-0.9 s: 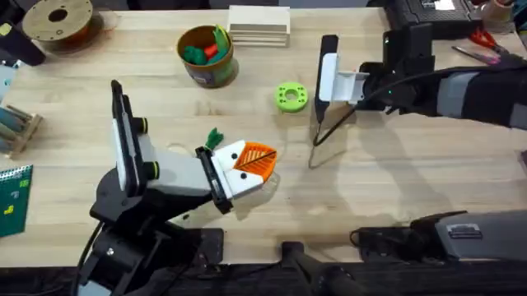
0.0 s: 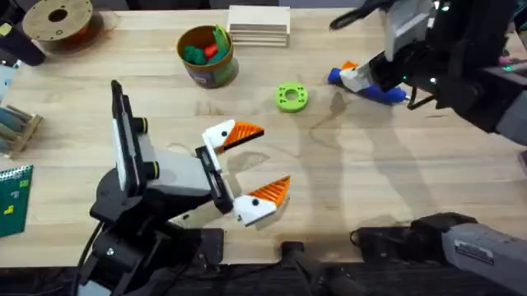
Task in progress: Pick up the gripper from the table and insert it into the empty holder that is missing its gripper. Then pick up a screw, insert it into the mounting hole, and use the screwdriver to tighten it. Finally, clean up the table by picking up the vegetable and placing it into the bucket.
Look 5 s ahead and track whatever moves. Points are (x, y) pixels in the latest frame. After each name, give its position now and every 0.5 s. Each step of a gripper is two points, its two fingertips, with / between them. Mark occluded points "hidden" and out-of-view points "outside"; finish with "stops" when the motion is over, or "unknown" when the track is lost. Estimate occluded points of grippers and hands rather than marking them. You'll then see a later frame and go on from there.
green toy vegetable: hidden hidden (207, 147) (207, 147) (207, 147) (207, 147) (207, 147) (205, 150) (208, 86) (203, 30) (206, 49)
left gripper: (264, 130)/(290, 176) (247, 119)/(276, 157) (229, 107)/(263, 138) (214, 120)/(248, 146) (200, 133)/(232, 160) (197, 136)/(227, 161) (198, 139)/(228, 164) (201, 146)/(214, 157) (206, 82)/(216, 88) (197, 25)/(209, 29) (199, 44)/(212, 48)
right gripper: (348, 62)/(340, 75) (339, 64)/(331, 76) (330, 65)/(323, 78) stops

